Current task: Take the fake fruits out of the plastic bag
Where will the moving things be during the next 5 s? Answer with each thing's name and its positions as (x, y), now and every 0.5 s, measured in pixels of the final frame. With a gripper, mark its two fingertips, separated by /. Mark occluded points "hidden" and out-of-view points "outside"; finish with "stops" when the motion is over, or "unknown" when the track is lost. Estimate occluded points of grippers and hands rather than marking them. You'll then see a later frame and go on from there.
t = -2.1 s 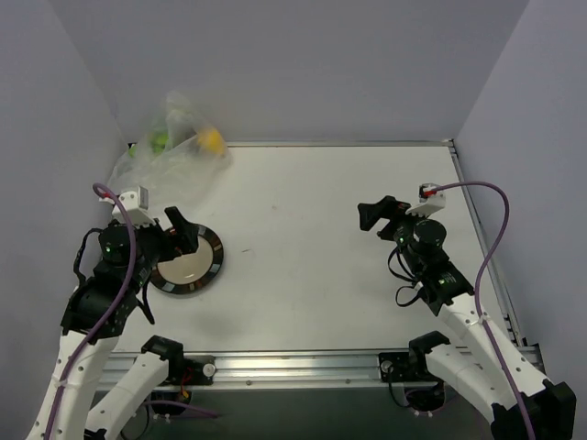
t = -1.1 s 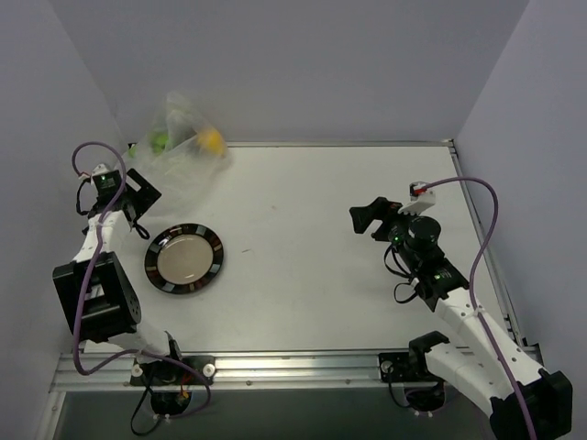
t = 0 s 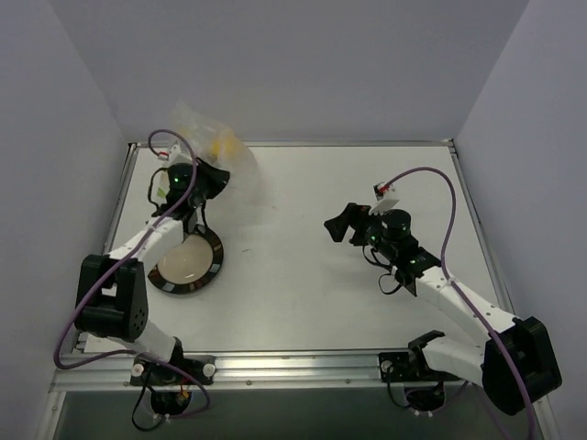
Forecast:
translucent plastic bag: (211, 165) (239, 187) (243, 188) (243, 188) (242, 190) (240, 188) (239, 188) (239, 194) (264, 243) (269, 199) (276, 194)
green toy watermelon: hidden hidden (218, 185) (215, 191) hidden (215, 191) (220, 194) (236, 211) (258, 288) (268, 238) (281, 208)
yellow toy pear: (226, 148) (239, 158) (241, 158) (241, 157) (240, 155) (240, 155) (241, 160) (244, 181) (288, 272) (295, 229) (307, 202)
dark red toy apple: hidden hidden (228, 175) (228, 175) hidden (228, 175) (231, 180) (242, 202) (288, 295) (293, 250) (310, 215)
robot's left gripper: (230, 172)/(230, 172) (251, 188)/(274, 179) (211, 235)/(240, 228) (233, 247)/(263, 249) (239, 219)/(239, 219) (241, 237)/(268, 239) (252, 229)/(252, 229) (205, 142)/(205, 142) (227, 186)/(227, 186) (225, 140)/(225, 140) (238, 188)/(238, 188)
robot's right gripper: (327, 222)/(349, 223) (302, 227)/(327, 226) (272, 226)/(295, 225) (277, 218)/(293, 218) (268, 212)/(270, 212) (270, 210)/(270, 210) (275, 214)/(275, 214) (267, 204)/(267, 204) (311, 243)/(311, 243) (317, 162)/(317, 162) (336, 213)/(336, 213)

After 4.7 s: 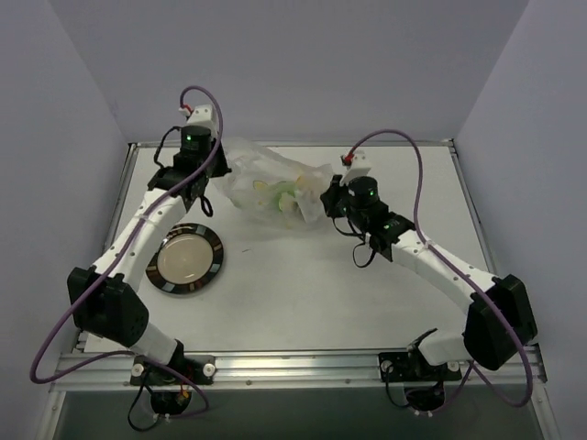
translucent plastic bag: (272, 187) (279, 201) (281, 226) (284, 241) (284, 243) (283, 242) (279, 246) (278, 247) (280, 246) (278, 256) (292, 251)
green toy watermelon: (283, 195) (280, 218) (264, 242) (257, 250) (259, 247) (257, 247) (259, 249) (260, 250) hidden (260, 252) (263, 246)
yellow toy pear: (305, 186) (309, 215) (294, 240) (286, 248) (291, 246) (290, 246) (288, 247) (288, 247) (289, 246) (289, 247) (294, 240)
dark red toy apple: (307, 200) (312, 227) (296, 257) (286, 270) (293, 267) (293, 267) (292, 267) (292, 267) (292, 267) (292, 267) (292, 261)
robot's left gripper: (228, 158)/(228, 158) (239, 170)/(239, 170) (242, 182)/(242, 182) (251, 192)/(251, 192) (271, 193)/(271, 193) (265, 186)/(265, 186) (262, 202)/(262, 202) (241, 200)/(260, 199) (280, 249)/(287, 250) (254, 264)/(258, 264) (253, 269)/(257, 269)
robot's right gripper: (322, 195)/(322, 195) (340, 182)/(340, 182) (343, 234)/(343, 234) (363, 216)/(363, 216) (346, 255)/(371, 257) (339, 204)/(349, 203) (283, 252)/(284, 251) (284, 277)/(286, 276) (284, 270)/(287, 268) (287, 257)/(290, 255) (291, 223)/(294, 222)

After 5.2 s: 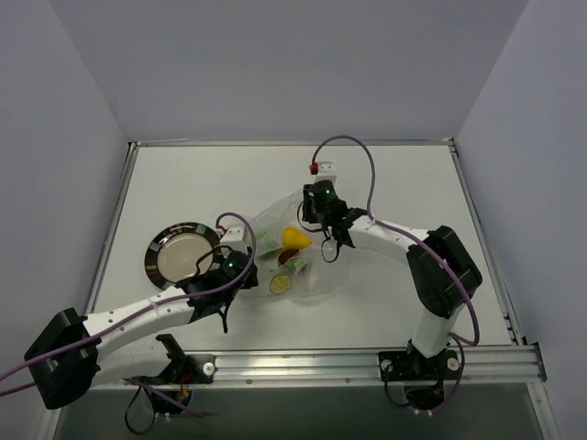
translucent plastic bag: (296, 249) (295, 248) (288, 257) (288, 259) (286, 250) (284, 244) (283, 244) (283, 245) (283, 246) (282, 240) (273, 236)
green toy watermelon: (264, 244) (264, 244) (264, 244) (264, 243) (262, 238) (262, 233) (262, 232) (264, 232) (269, 236) (257, 231) (176, 219)
robot's left gripper: (254, 269)/(258, 269) (266, 245)/(275, 245) (254, 232)/(266, 232) (254, 242)/(279, 243) (250, 245)/(278, 247) (255, 235)/(282, 238) (260, 223)/(281, 225) (256, 235)/(277, 237) (264, 242)/(282, 246) (259, 234)/(276, 237) (179, 229)/(200, 219)
robot's right gripper: (303, 209)/(307, 209) (284, 222)/(303, 217) (296, 266)/(314, 259) (295, 251)/(317, 246) (277, 221)/(304, 218) (281, 221)/(306, 218) (282, 225)/(309, 221) (283, 256)/(310, 245) (287, 237)/(305, 234) (289, 228)/(294, 228) (292, 226)/(298, 225)

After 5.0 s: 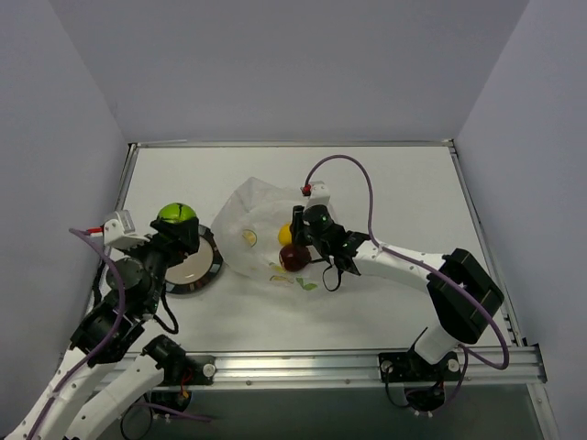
translucent plastic bag: (273, 236) (273, 236) (273, 236) (280, 236) (282, 246) (290, 249) (293, 250) (299, 260) (302, 259) (303, 259) (306, 267)
green toy watermelon: (176, 219) hidden hidden (198, 256) (202, 251) (201, 251) stops
yellow toy pear: (292, 236) (292, 236) (292, 236) (302, 243) (305, 247) (308, 249) (316, 253) (324, 254) stops
dark red toy apple: (294, 257) (294, 257) (295, 258) (305, 265) (309, 269) (311, 271) (319, 275) (326, 277) stops
robot's left gripper: (179, 227)/(201, 218) (170, 253)/(193, 239) (171, 264)/(194, 247) (172, 257)/(189, 243) (203, 235)/(210, 233) (281, 260)/(289, 264) (295, 257)/(310, 263) (297, 280)/(312, 285) (297, 278)/(311, 282) (296, 275)/(310, 279) (307, 273)/(332, 280)
robot's right gripper: (292, 227)/(298, 226) (293, 225)/(301, 224) (283, 234)/(310, 227) (299, 230)/(312, 227) (309, 237)/(311, 237) (290, 213)/(313, 210) (297, 231)/(323, 223) (295, 196)/(315, 194) (270, 161)/(283, 159) (288, 179)/(315, 172) (338, 256)/(367, 258)

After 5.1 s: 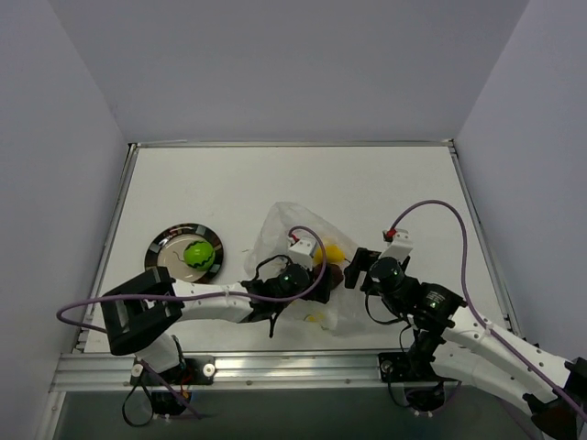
translucent plastic bag: (307, 269) (305, 264) (305, 264) (307, 268) (271, 261) (293, 266) (306, 220) (287, 216) (278, 225) (269, 235) (259, 238)
yellow toy pear: (328, 254) (331, 253) (328, 251) (331, 257) (275, 267) (295, 272) (316, 251) (305, 240) (304, 245) (304, 249) (301, 249)
dark red toy apple: (328, 276) (329, 274) (330, 261) (324, 255) (234, 229) (284, 226) (302, 162) (274, 188) (284, 213) (261, 205) hidden
robot's left gripper: (309, 275)/(335, 284) (318, 273)/(345, 281) (322, 258)/(345, 265) (317, 254)/(337, 262) (227, 229)/(252, 231) (276, 227)/(299, 230) (318, 176)/(331, 178) (279, 185)/(289, 187) (287, 216)/(297, 214) (276, 210)/(283, 218) (171, 203)/(196, 198)
robot's right gripper: (347, 270)/(371, 273) (352, 271)/(366, 275) (346, 272)/(359, 274) (345, 273)/(357, 276) (337, 264)/(349, 266) (348, 242)/(355, 243) (353, 247)/(360, 248) (351, 251)/(365, 252) (333, 229)/(355, 223) (298, 186)/(326, 173) (269, 212)/(290, 195)

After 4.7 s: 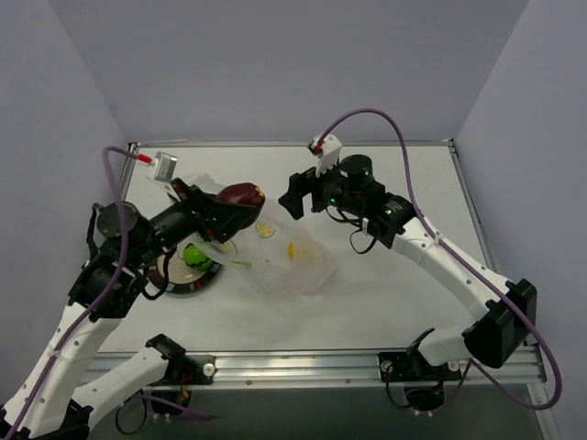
translucent plastic bag: (261, 240) (257, 236) (259, 228) (269, 223) (269, 230) (269, 236) (271, 240) (275, 242) (281, 243) (295, 236) (308, 228)
yellow toy pear: (301, 250) (301, 249) (302, 246) (307, 243) (308, 243) (309, 243) (310, 243) (311, 243) (313, 244) (316, 236) (321, 223)
dark red toy apple: (241, 201) hidden hidden hidden hidden (175, 245) (171, 244) stops
robot's left gripper: (244, 202)/(258, 209) (146, 228)/(173, 215) (151, 266)/(175, 249) (148, 255)/(164, 236) (161, 253)/(177, 233) (157, 245)/(173, 222) (173, 239)/(179, 233) (230, 263)/(235, 262) (298, 254)/(305, 256) (303, 246)/(322, 252) (310, 226)/(336, 232)
robot's right gripper: (279, 200)/(304, 184) (263, 213)/(284, 196) (288, 191)/(288, 191) (302, 177)/(302, 177) (307, 187)/(307, 187) (309, 205)/(309, 205) (312, 217)/(312, 217) (321, 209)/(321, 209) (331, 233)/(331, 233) (345, 219)/(345, 219) (351, 218)/(351, 218)

